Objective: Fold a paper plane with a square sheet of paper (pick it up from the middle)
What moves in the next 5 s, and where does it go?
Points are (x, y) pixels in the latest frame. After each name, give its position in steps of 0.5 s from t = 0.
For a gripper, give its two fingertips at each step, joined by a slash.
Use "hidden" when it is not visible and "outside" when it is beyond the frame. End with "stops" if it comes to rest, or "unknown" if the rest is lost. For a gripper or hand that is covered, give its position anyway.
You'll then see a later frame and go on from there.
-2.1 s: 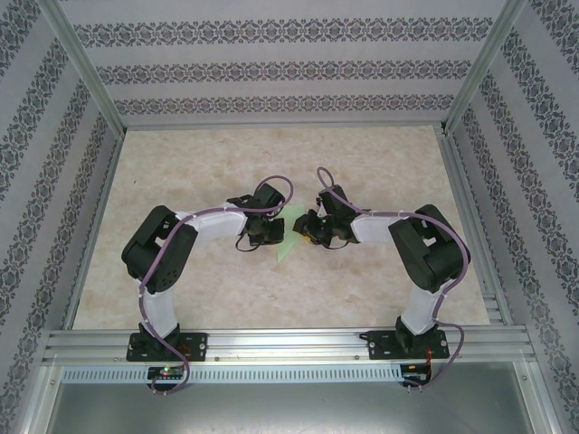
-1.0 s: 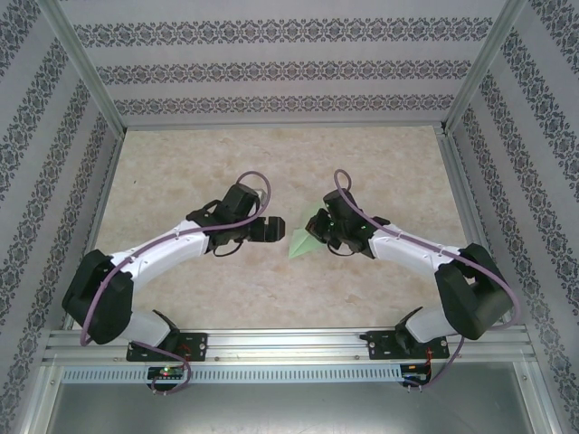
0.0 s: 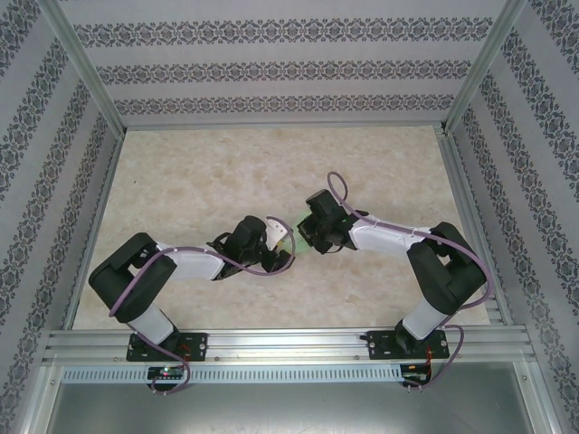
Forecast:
robot's left gripper: (281, 245)/(293, 257) (287, 249)/(291, 254) (288, 249)/(290, 252) (293, 242)/(298, 248) (294, 244)/(296, 245) (289, 240)/(290, 240) (287, 242)/(289, 242) (287, 241)/(290, 241) (277, 235)/(286, 234) (286, 239)/(291, 238) (287, 243)/(291, 242)
robot's right gripper: (303, 236)/(303, 236) (300, 237)/(302, 241) (306, 231)/(311, 238) (305, 230)/(306, 232) (308, 219)/(318, 230) (300, 230)/(309, 237) (294, 229)/(304, 235) (295, 231)/(307, 238) stops

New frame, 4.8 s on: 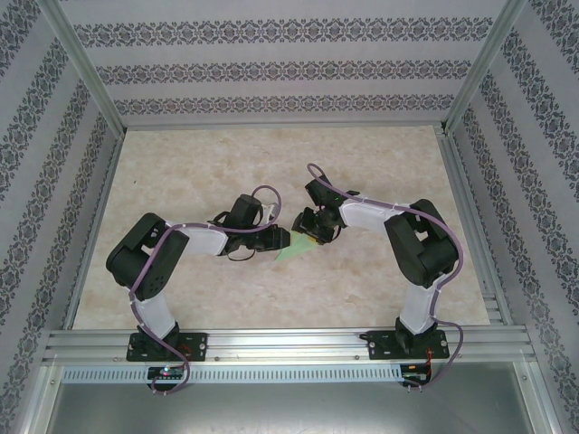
robot's right gripper: (297, 233)/(309, 240) (298, 234)/(309, 240) (300, 234)/(309, 240) (299, 235)/(309, 240) (299, 235)/(310, 241) (299, 235)/(310, 241) (299, 236)/(309, 242) (299, 236)/(310, 242) (299, 237)/(310, 242) (298, 230)/(310, 237) (303, 218)/(305, 219)

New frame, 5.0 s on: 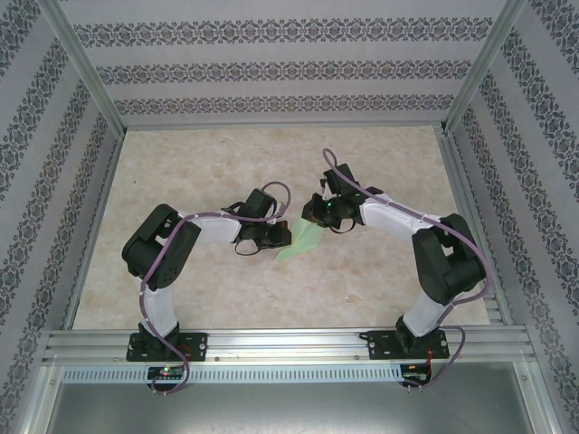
robot's left gripper: (289, 243)/(289, 243) (288, 243)/(289, 243) (288, 243)/(289, 243) (288, 243)/(289, 243) (288, 244)/(288, 244) (288, 244)/(288, 244) (288, 244)/(288, 243) (288, 243)/(289, 243) (292, 242)/(296, 241) (287, 252)/(292, 251) (282, 254)/(288, 253)
robot's right gripper: (303, 217)/(306, 219) (295, 232)/(295, 232) (298, 234)/(298, 234) (305, 221)/(306, 221) (295, 234)/(295, 234) (316, 216)/(316, 216) (307, 215)/(307, 215) (298, 231)/(298, 231) stops

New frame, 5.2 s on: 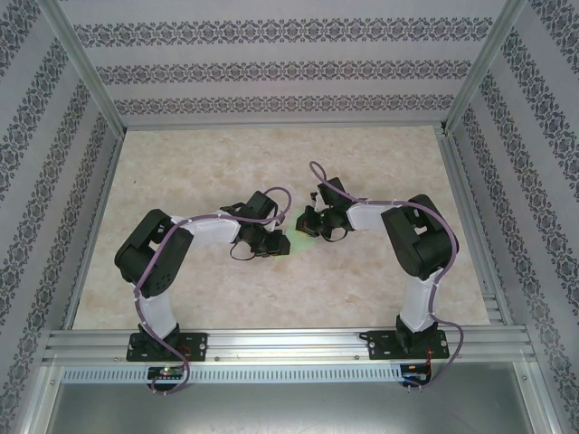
robot's left gripper: (282, 255)/(287, 254) (279, 257)/(284, 256) (270, 263)/(272, 263) (285, 245)/(286, 245) (279, 253)/(280, 253) (279, 253)/(279, 253) (278, 253)/(279, 253) (277, 254)/(278, 254) (274, 260)/(275, 260) (277, 253)/(277, 253) (277, 254)/(277, 254)
robot's right gripper: (296, 231)/(296, 231) (296, 231)/(296, 231) (296, 231)/(296, 231) (296, 231)/(296, 231) (296, 231)/(296, 231) (293, 230)/(294, 230) (285, 245)/(286, 245) stops

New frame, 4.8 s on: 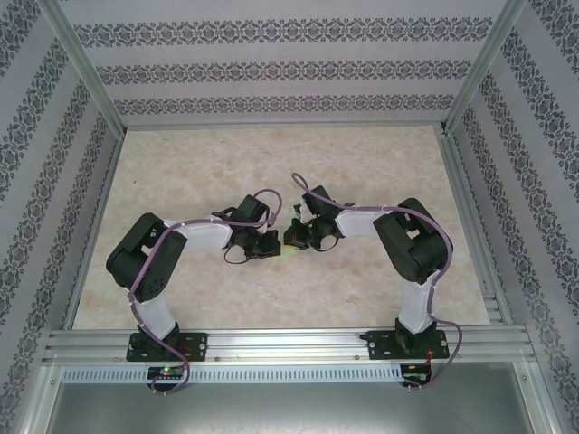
light green folded paper: (298, 232) (298, 233) (296, 234) (295, 235) (295, 235) (294, 235) (294, 235) (293, 215) (292, 200) (290, 197) (288, 195)
robot's left gripper: (278, 254)/(278, 254) (277, 255)/(277, 255) (276, 255)/(277, 255) (276, 243)/(281, 242) (274, 240)/(281, 238) (273, 241)/(279, 239) (269, 238)/(276, 237) (249, 228)/(269, 217) (267, 214)/(279, 200) (276, 202)/(281, 193) (278, 199)/(280, 195)
robot's right gripper: (284, 245)/(284, 245) (296, 231)/(296, 231) (317, 208)/(317, 208) (308, 215)/(316, 220) (298, 228)/(305, 234) (293, 224)/(299, 230) (287, 225)/(291, 229) (288, 215)/(288, 216) (288, 185)/(289, 185) (286, 183)/(286, 184) (284, 190)/(284, 191)

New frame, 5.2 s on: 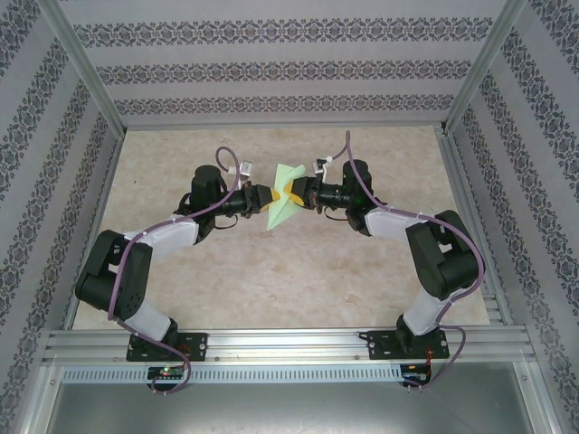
light green folded paper: (287, 193) (275, 199) (263, 204) (257, 210) (260, 217) (263, 224) (262, 224) (265, 223) (282, 229) stops
robot's left gripper: (278, 198)/(279, 196) (266, 198)/(266, 198) (239, 204)/(239, 204) (257, 221)/(268, 223) (245, 201)/(266, 196) (198, 217)/(225, 204) (202, 220)/(228, 205) (211, 222)/(234, 206) (222, 225)/(246, 210) (240, 228)/(263, 215) (246, 234)/(267, 222)
robot's right gripper: (284, 190)/(285, 193) (307, 184)/(320, 195) (327, 201)/(348, 214) (334, 207)/(356, 220) (302, 226)/(315, 230) (243, 234)/(251, 235) (256, 241)/(263, 242) (269, 248)/(276, 248) (292, 252)/(302, 250) (283, 240)/(292, 243) (292, 238)/(300, 242)

